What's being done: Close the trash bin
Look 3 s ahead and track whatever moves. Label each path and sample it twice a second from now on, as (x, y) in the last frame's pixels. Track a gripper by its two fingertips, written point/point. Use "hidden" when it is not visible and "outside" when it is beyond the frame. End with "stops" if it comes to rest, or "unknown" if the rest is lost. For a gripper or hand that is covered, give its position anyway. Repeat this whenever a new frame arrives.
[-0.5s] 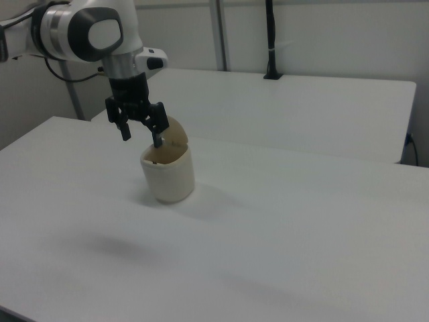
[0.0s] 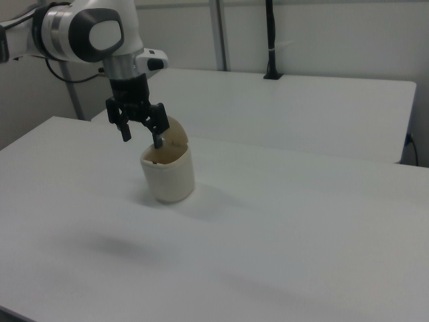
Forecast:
beige trash bin lid: (170, 130) (170, 130) (170, 130) (169, 131) (167, 139) (165, 146) (166, 153)
gripper: (159, 146)/(130, 140) (156, 148)/(140, 146) (167, 118)/(167, 118) (170, 106)/(169, 106) (165, 127)/(165, 127) (161, 147)/(160, 147) (161, 157)/(160, 157)

